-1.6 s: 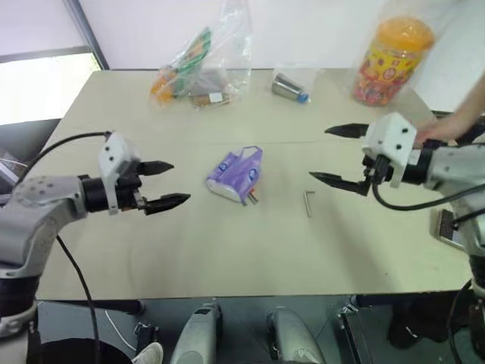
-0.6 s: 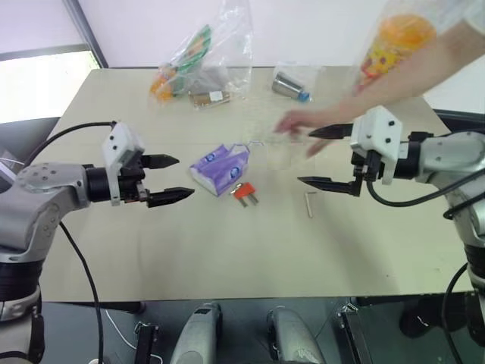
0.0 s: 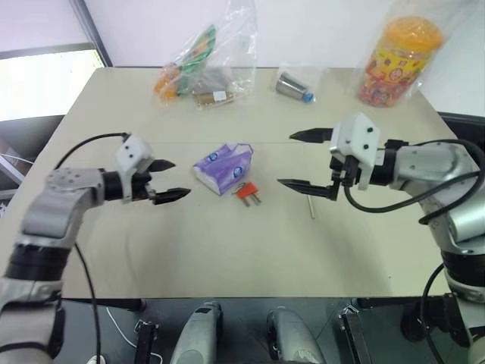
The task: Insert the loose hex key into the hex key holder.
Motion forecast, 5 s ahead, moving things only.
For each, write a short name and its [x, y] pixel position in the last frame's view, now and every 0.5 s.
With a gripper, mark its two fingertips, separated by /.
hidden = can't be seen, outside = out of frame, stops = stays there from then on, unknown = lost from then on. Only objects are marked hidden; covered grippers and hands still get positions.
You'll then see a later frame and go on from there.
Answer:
purple tissue pack: [221, 169] [222, 165] [223, 162] [138, 156] [49, 161] [48, 163] [56, 174] [59, 179] stops
left gripper: [176, 165]/[191, 190] [194, 167]/[204, 181] [211, 168]/[217, 172] [134, 160]/[139, 162] [50, 157]/[56, 160] [74, 140]/[88, 145] [129, 123]/[156, 131] [170, 137]/[197, 152] [172, 152]/[197, 168] stops
right gripper: [289, 137]/[277, 180] [290, 138]/[275, 180] [291, 139]/[274, 181] [276, 138]/[262, 181] [261, 139]/[249, 182] [261, 143]/[250, 183] [267, 150]/[255, 186] [262, 160]/[250, 192] [259, 160]/[248, 191] [260, 158]/[248, 186] [256, 166]/[242, 193]

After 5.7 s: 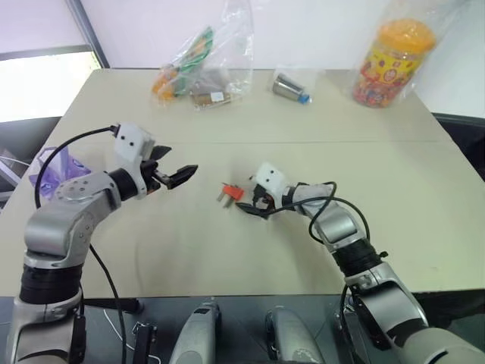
red hex key holder: [231, 193] [230, 193] [228, 191] [237, 153] [241, 125] [240, 122] [239, 120] [239, 120] [239, 121] [234, 123] [233, 121]
left gripper: [172, 148]/[199, 165] [172, 147]/[199, 165] [174, 147]/[200, 164] [199, 129]/[219, 148] [222, 118]/[237, 141] [229, 114]/[244, 138] [236, 116]/[246, 128] [239, 119]/[247, 124] [239, 121]/[247, 126] [235, 124]/[242, 129] [235, 122]/[242, 127]
right gripper: [249, 179]/[235, 203] [244, 183]/[232, 201] [240, 186]/[231, 197] [248, 143]/[245, 160] [251, 111]/[253, 132] [250, 106]/[251, 129] [250, 105]/[250, 128] [249, 103]/[250, 127] [255, 100]/[255, 148] [302, 163]/[281, 186] [307, 175]/[287, 197]

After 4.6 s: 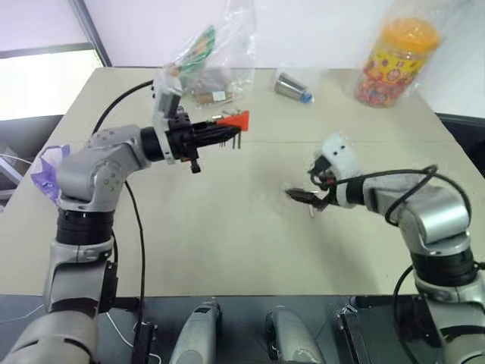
red hex key holder: [233, 124] [233, 121] [233, 118] [234, 117] [239, 115] [242, 108] [245, 102] [246, 100] stops
loose silver hex key: [308, 202] [308, 202] [308, 202] [295, 192] [291, 77] [272, 39] [258, 44] [254, 49] stops
left gripper: [235, 124]/[242, 129] [235, 122]/[242, 126] [235, 119]/[242, 124] [235, 118]/[242, 122] [241, 116]/[248, 120] [245, 110]/[252, 114] [247, 104]/[254, 108] [248, 102]/[255, 106] [248, 102]/[255, 105] [248, 101]/[255, 105] [246, 98]/[253, 102]
right gripper: [308, 171]/[285, 191] [307, 176]/[287, 197] [305, 180]/[289, 204] [292, 183]/[289, 187] [289, 65]/[285, 69] [270, 23]/[265, 27] [255, 27]/[250, 31] [251, 32]/[246, 36] stops

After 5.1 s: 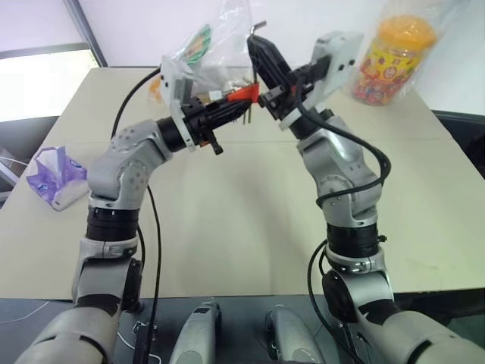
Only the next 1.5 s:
red hex key holder: [243, 96] [242, 96] [255, 118] [284, 186]
loose silver hex key: [255, 52] [256, 86] [267, 115] [293, 186]
left gripper: [246, 98]/[252, 101] [244, 97]/[251, 101] [255, 117]/[262, 121] [283, 184]/[289, 188]
right gripper: [253, 34]/[248, 37] [271, 36]/[229, 53] [326, 82]/[289, 108] [333, 92]/[296, 118]

